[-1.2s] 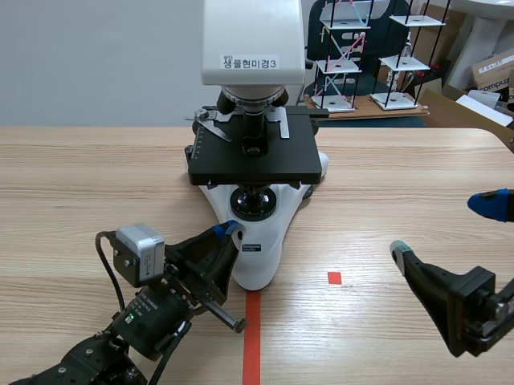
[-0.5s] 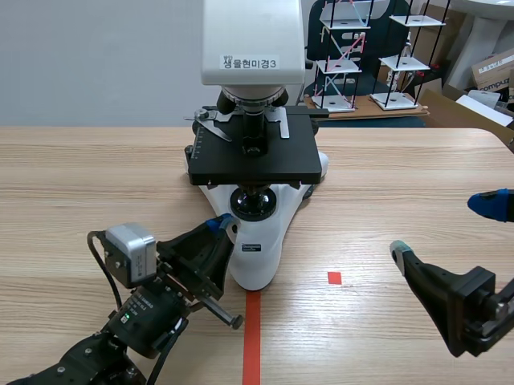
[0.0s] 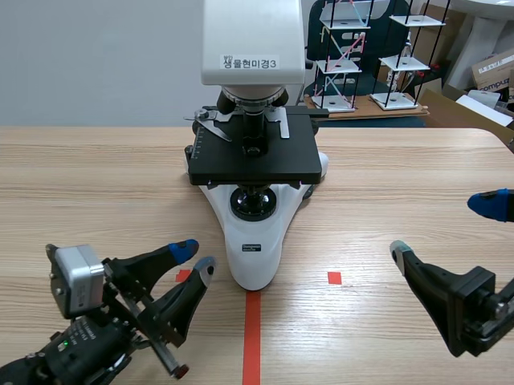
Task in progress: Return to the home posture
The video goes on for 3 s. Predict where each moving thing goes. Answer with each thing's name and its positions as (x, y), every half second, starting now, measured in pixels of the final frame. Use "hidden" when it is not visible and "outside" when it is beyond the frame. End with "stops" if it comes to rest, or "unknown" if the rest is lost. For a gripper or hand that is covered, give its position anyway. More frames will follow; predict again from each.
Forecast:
robot's left gripper: (197, 254) (150, 265) (110, 237) (112, 242) stops

